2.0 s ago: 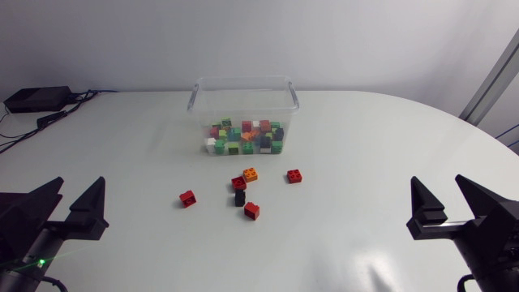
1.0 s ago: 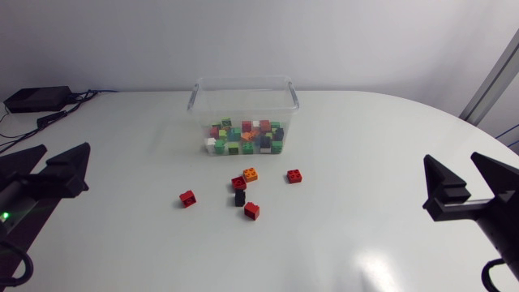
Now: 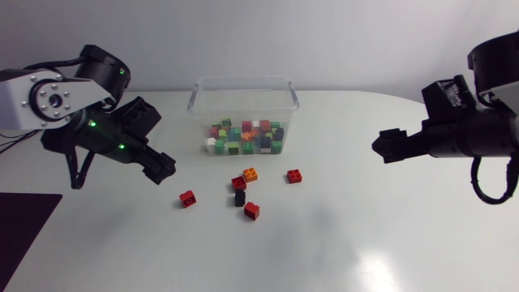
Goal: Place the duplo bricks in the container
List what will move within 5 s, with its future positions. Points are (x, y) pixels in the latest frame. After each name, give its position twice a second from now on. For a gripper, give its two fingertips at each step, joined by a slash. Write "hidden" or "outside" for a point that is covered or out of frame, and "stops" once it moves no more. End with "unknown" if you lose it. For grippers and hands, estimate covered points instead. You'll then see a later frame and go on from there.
red duplo brick: (187, 199) (187, 199) (187, 198) (187, 195) (189, 178) (193, 129) (198, 80) (233, 119) (245, 142) (242, 145) (242, 145)
red duplo brick: (294, 176) (294, 176) (294, 176) (294, 176) (294, 176) (296, 176) (297, 176) (302, 141) (291, 106) (272, 75) (252, 119)
robot's left gripper: (151, 158)/(176, 178) (176, 182)/(189, 203) (182, 190)/(190, 206) (181, 199)/(185, 207) (180, 184)/(184, 191) (185, 131)/(191, 138) (193, 86)/(201, 91) (208, 82)/(220, 86) (189, 76)/(217, 85) (179, 107)/(208, 125) (192, 155)/(215, 182)
robot's right gripper: (367, 151)/(405, 145) (344, 159)/(377, 150) (323, 175)/(352, 163) (304, 178)/(330, 167) (287, 182)/(311, 173) (286, 183)/(305, 176) (291, 180)/(301, 177) (297, 143)/(308, 140) (289, 95)/(300, 92) (263, 77)/(275, 75) (252, 83)/(263, 80)

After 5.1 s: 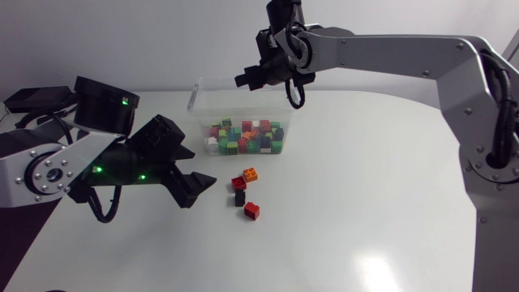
black duplo brick: (240, 198) (240, 198) (240, 198) (240, 198) (240, 199) (235, 197) (210, 166) (197, 130) (202, 101) (207, 72) (218, 93)
robot's left gripper: (196, 160)/(217, 188) (215, 183)/(230, 213) (233, 179)/(233, 213) (240, 187)/(239, 209) (241, 196)/(239, 212) (235, 202)/(234, 212) (209, 166)/(210, 176) (187, 124)/(192, 132) (180, 84)/(188, 90) (200, 67)/(209, 71) (209, 75)/(228, 81)
robot's right gripper: (249, 85)/(263, 81) (273, 50)/(306, 43) (295, 134)/(324, 118) (297, 161)/(323, 143) (288, 167)/(314, 147) (274, 202)/(294, 179) (255, 217)/(272, 192) (245, 221)/(258, 198) (251, 216)/(257, 207) (259, 188)/(263, 181) (274, 146)/(279, 141)

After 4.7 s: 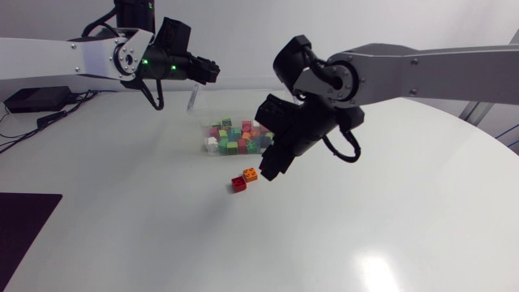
black duplo brick: (213, 69) (222, 109) (229, 140) (229, 140) (229, 140) hidden hidden hidden (229, 140) stops
red duplo brick: hidden hidden (270, 85) (261, 90) (256, 125) (254, 130) (254, 130) (254, 130) (254, 130) hidden hidden
red duplo brick: (238, 183) (238, 183) (238, 183) (238, 183) (238, 183) (238, 183) hidden (231, 181) (213, 152) (194, 115) (185, 88)
robot's left gripper: (210, 71)/(219, 74) (202, 77)/(227, 86) (194, 105)/(217, 131) (207, 152)/(221, 184) (222, 171)/(233, 200) (227, 165)/(238, 190) (235, 173)/(243, 196) (233, 185)/(236, 193) (205, 145)/(210, 154) (187, 114)/(194, 123) (179, 87)/(188, 94)
robot's right gripper: (265, 172)/(270, 166) (271, 120)/(278, 115) (262, 89)/(269, 87) (257, 81)/(263, 78) (256, 77)/(280, 69) (283, 99)/(311, 88) (291, 129)/(317, 115) (283, 155)/(308, 140) (264, 186)/(287, 171) (246, 185)/(268, 171) (241, 181)/(261, 172)

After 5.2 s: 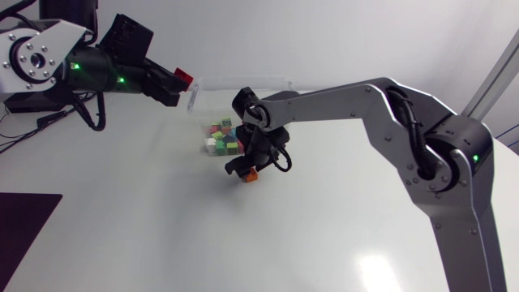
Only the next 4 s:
red duplo brick: (182, 79) (178, 65) (201, 73) (219, 81) (234, 107) (249, 132) (255, 142) stops
orange duplo brick: (250, 174) (250, 175) (268, 162) (277, 132) (268, 109) (260, 86) (248, 107) (242, 128) (242, 128)
robot's left gripper: (178, 82)/(188, 89) (176, 68)/(186, 74) (203, 79)/(213, 83) (210, 76)/(225, 82) (189, 68)/(218, 80) (163, 76)/(197, 92) (145, 87)/(182, 105) (110, 85)/(153, 105) (69, 88)/(119, 107)
robot's right gripper: (242, 180)/(258, 173) (246, 178)/(254, 175) (264, 159)/(274, 155) (277, 132)/(287, 129) (266, 87)/(277, 85) (253, 79)/(264, 77) (235, 78)/(249, 75) (267, 59)/(298, 51) (345, 56)/(388, 45)

